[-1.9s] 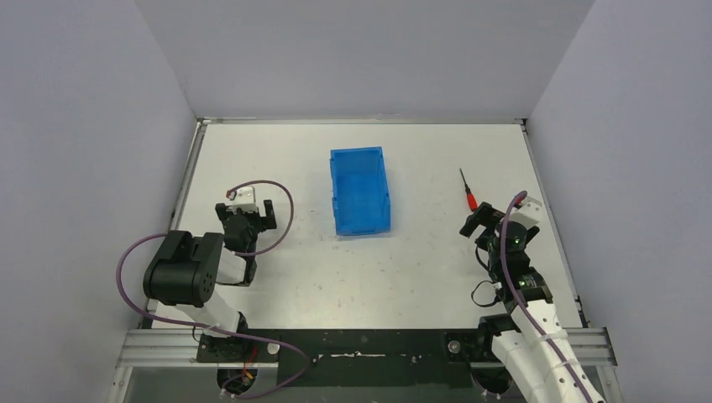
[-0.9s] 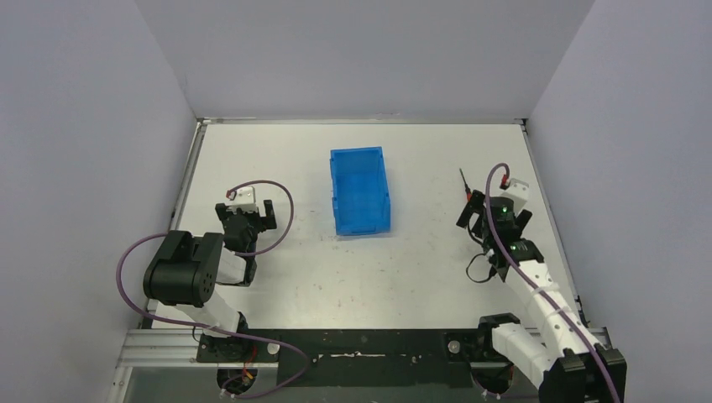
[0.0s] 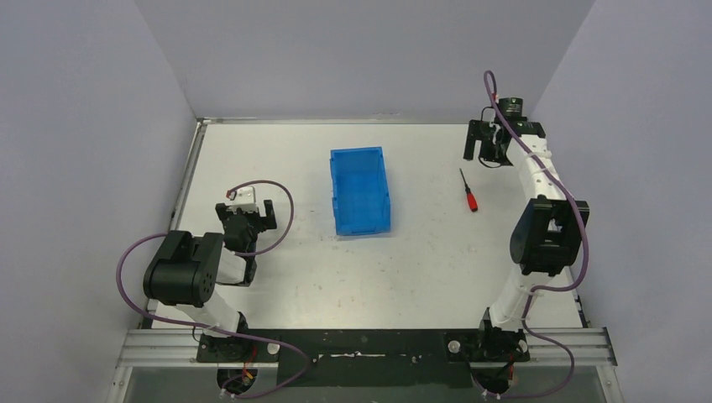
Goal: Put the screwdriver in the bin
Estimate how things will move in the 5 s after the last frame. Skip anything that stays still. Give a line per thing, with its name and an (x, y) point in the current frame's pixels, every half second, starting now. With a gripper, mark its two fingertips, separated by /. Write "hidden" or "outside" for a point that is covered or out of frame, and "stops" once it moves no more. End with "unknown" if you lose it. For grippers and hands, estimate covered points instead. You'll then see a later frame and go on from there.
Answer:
red-handled screwdriver: (468, 190) (468, 190) (468, 190) (469, 190) (472, 190) (480, 176) (483, 153) (437, 148) (387, 161) (366, 179) (361, 194)
right gripper: (467, 157)/(511, 164) (465, 178)/(502, 181) (463, 189)/(496, 190) (466, 197)/(487, 196) (469, 196)/(482, 195) (476, 182)/(486, 181) (477, 157)/(488, 158) (432, 151)/(443, 151) (382, 165)/(394, 164) (361, 183)/(373, 182) (355, 200)/(369, 199)

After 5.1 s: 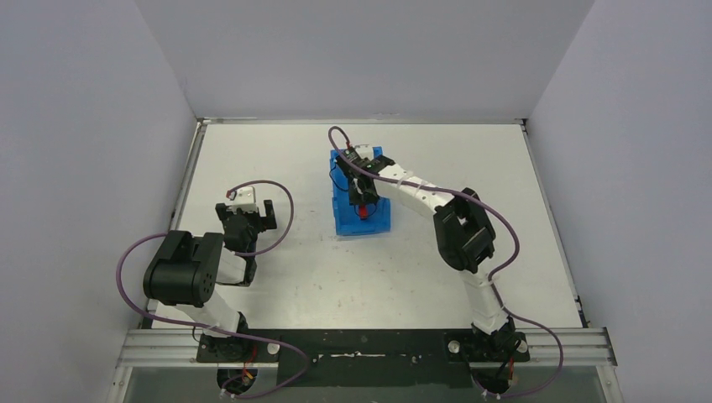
right gripper: (355, 204)/(368, 203) (347, 208)/(372, 207) (341, 197)/(379, 196) (339, 166)/(387, 167) (382, 155)/(426, 165) (461, 159)/(496, 168) (485, 158)/(518, 169) (482, 162)/(517, 176) (478, 182)/(512, 197) (475, 204)/(507, 222) (474, 205)/(505, 222)

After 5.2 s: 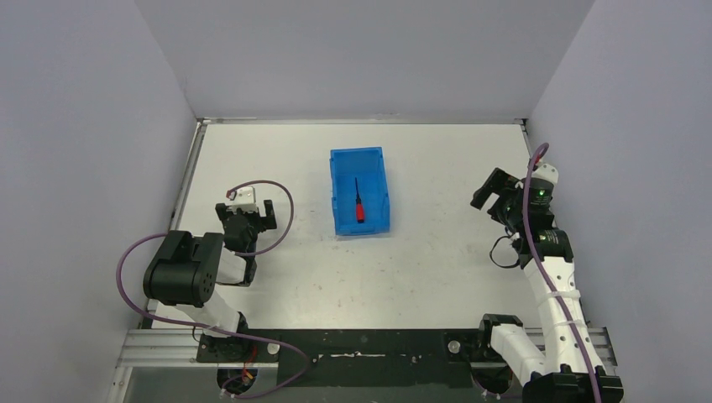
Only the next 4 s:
right gripper: (474, 205)/(504, 223) (473, 206)/(503, 224) (473, 206)/(503, 224) (473, 205)/(503, 223) (472, 205)/(503, 223) (471, 207)/(505, 225) (472, 222)/(524, 237) (467, 233)/(520, 242) (467, 230)/(520, 240)

